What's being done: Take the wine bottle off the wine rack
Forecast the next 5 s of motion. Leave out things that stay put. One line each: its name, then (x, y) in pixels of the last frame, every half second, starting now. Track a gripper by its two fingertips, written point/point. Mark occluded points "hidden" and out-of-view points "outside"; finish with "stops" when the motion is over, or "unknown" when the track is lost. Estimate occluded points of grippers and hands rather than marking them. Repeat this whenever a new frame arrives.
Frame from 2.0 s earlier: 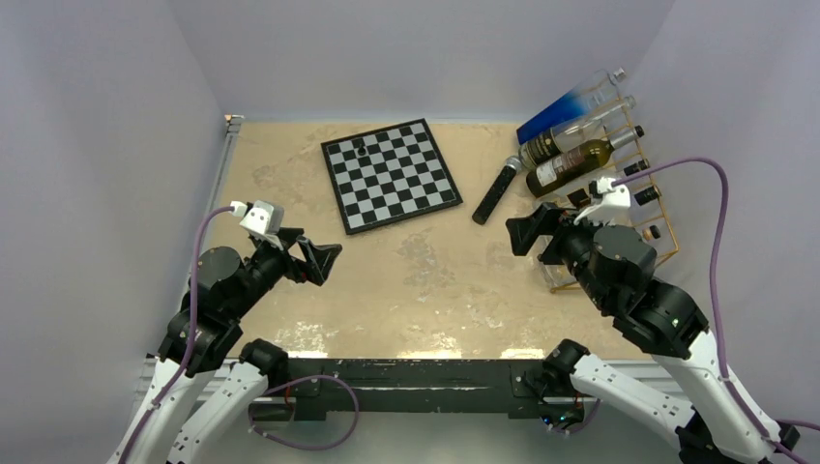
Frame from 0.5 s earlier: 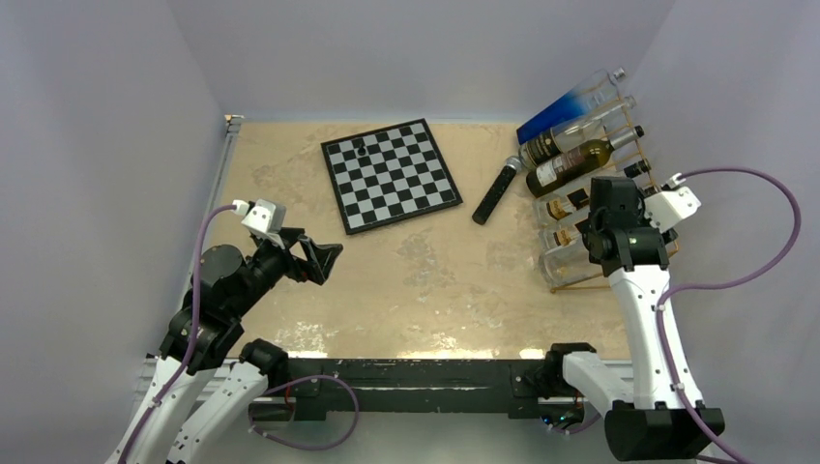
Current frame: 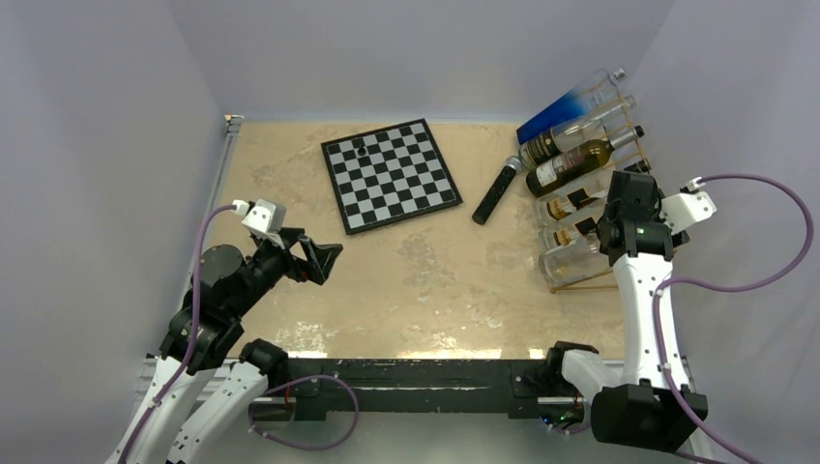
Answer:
round clear glass bottle: (591, 255) (591, 255) (591, 255) (591, 255) (590, 255) (586, 253) (563, 249) (505, 247) (430, 247) (374, 240) (355, 239)
robot's left gripper: (304, 229)/(339, 242) (307, 229)/(341, 241) (305, 227)/(340, 238) (306, 228)/(342, 239) (306, 228)/(341, 239) (305, 228)/(340, 239) (304, 228)/(339, 239) (299, 228)/(334, 238) (267, 226)/(306, 230) (244, 231)/(284, 228) (244, 231)/(285, 227)
robot's right gripper: (638, 222)/(650, 245) (637, 222)/(648, 247) (637, 224)/(648, 249) (636, 226)/(645, 245) (640, 233)/(644, 242) (629, 221)/(636, 231) (594, 209)/(606, 215) (519, 208)/(531, 206) (423, 215)/(431, 207) (355, 202)/(362, 193) (331, 217)/(344, 199)

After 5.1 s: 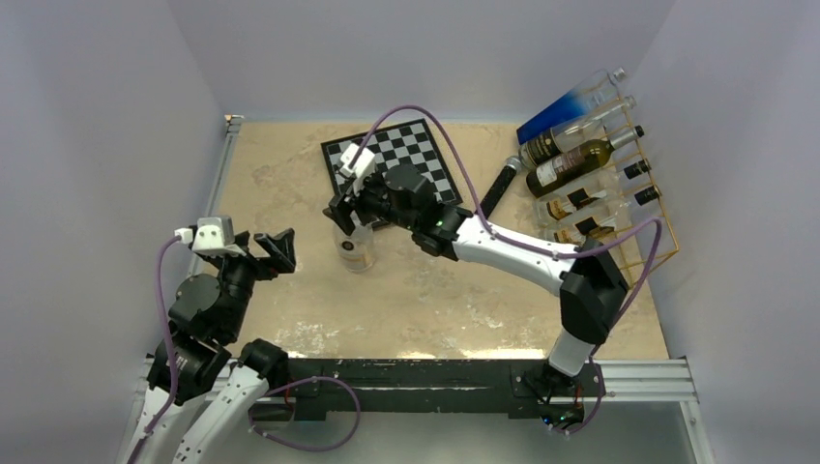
robot's left gripper: (248, 230)/(289, 227) (253, 230)/(294, 228) (257, 229)/(297, 228) (265, 229)/(304, 228) stops
robot's right gripper: (324, 210)/(344, 183) (387, 166)/(425, 149) (490, 174)/(532, 187) (591, 176)/(607, 206) (630, 184)/(639, 217) (635, 171)/(643, 201) (629, 198)/(647, 227) (634, 193)/(656, 215) (625, 177)/(647, 201) (628, 174)/(649, 197) (630, 182)/(649, 202)

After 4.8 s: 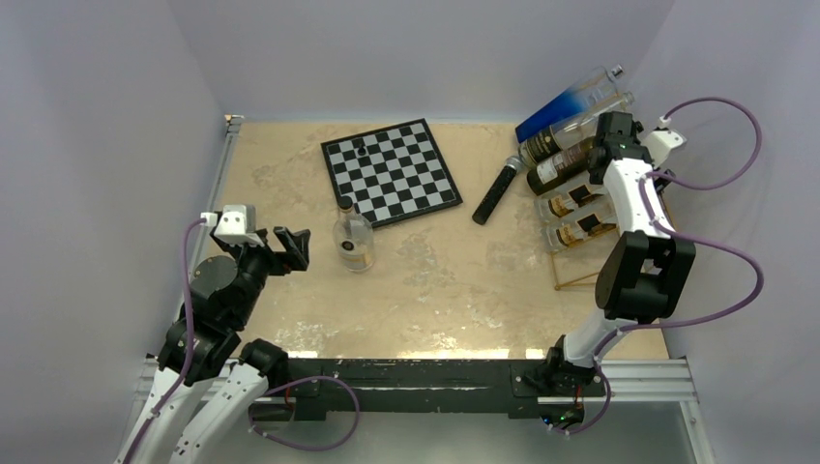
square clear bottle with black and gold label: (597, 217) (592, 213) (610, 206) (591, 202) (554, 198) (470, 209) (409, 233) (397, 231) stops
robot's right gripper: (629, 182)/(649, 204) (636, 185)/(647, 197) (631, 172)/(639, 179) (609, 168)/(619, 174) (578, 141)/(592, 145) (469, 167)/(481, 165) (397, 195)/(407, 190) (382, 201)/(392, 195) (388, 180)/(418, 167) (502, 129)/(540, 138) (591, 150)/(614, 174)

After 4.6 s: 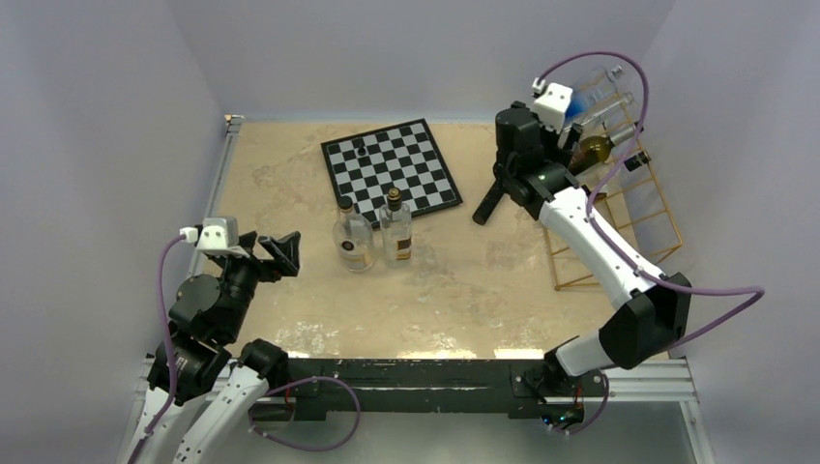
robot's right gripper: (531, 129)/(567, 144) (603, 149)/(620, 177) (613, 164)/(625, 190) (613, 154)/(630, 176) (620, 152)/(636, 172) (622, 149)/(638, 168) (627, 151)/(642, 169) (630, 157)/(637, 165) (626, 154)/(633, 161) (625, 152)/(632, 159) (625, 156)/(640, 172)

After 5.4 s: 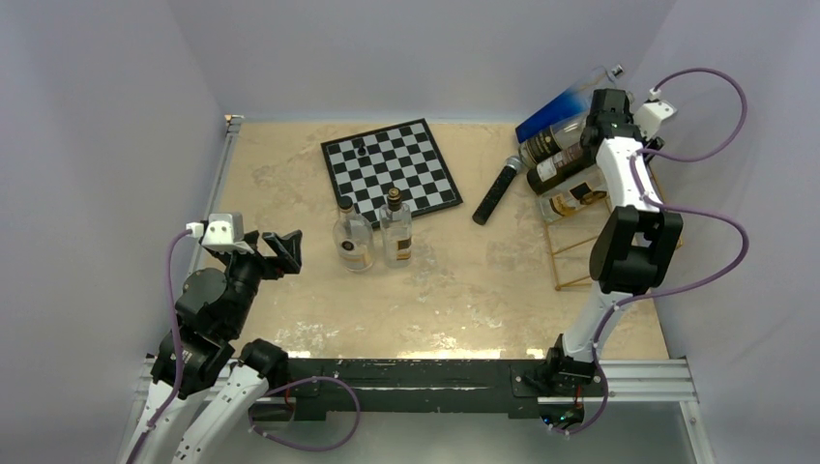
square clear bottle with black and gold label: (588, 188) (586, 188) (588, 184) (567, 198) (504, 240) (432, 265) (355, 252) (282, 240) (292, 236) stops
robot's left gripper: (258, 230)/(297, 229) (258, 230)/(297, 229) (258, 230)/(297, 228) (257, 230)/(296, 229) (256, 230)/(295, 229) (220, 224)/(262, 220) (197, 246)/(238, 241) (178, 264)/(216, 260) (187, 266)/(225, 264) (193, 265)/(231, 263) (244, 245)/(284, 249)
robot's right gripper: (628, 156)/(642, 170) (628, 159)/(635, 167) (612, 146)/(620, 154) (580, 129)/(592, 133) (521, 190)/(534, 188) (432, 252)/(440, 244) (328, 232)/(336, 223) (267, 210)/(275, 200) (272, 214)/(279, 205) (262, 198)/(277, 184) (351, 123)/(377, 111)

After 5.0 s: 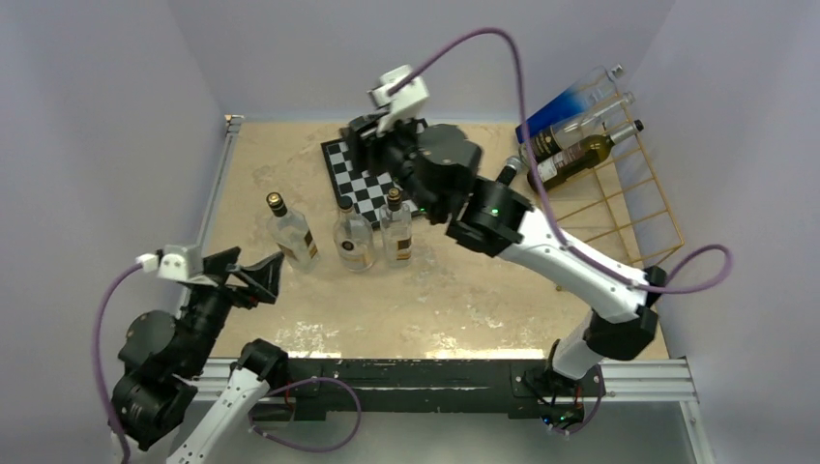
dark green wine bottle: (578, 160) (578, 160) (578, 160) (578, 160) (578, 158) (579, 158) (577, 156) (573, 150) (565, 137) (564, 138) (520, 203)
robot's left gripper: (240, 245)/(279, 249) (280, 249)/(317, 258) (273, 252)/(310, 263) (258, 253)/(296, 262) stops
robot's right gripper: (342, 128)/(367, 116) (527, 113)/(552, 120) (595, 109)/(613, 120) (598, 116)/(613, 128) (619, 126)/(631, 139) (623, 127)/(628, 133) (617, 121)/(623, 129) (603, 111)/(610, 118) (583, 93)/(592, 98) (580, 83)/(591, 89) (527, 149)/(539, 149)

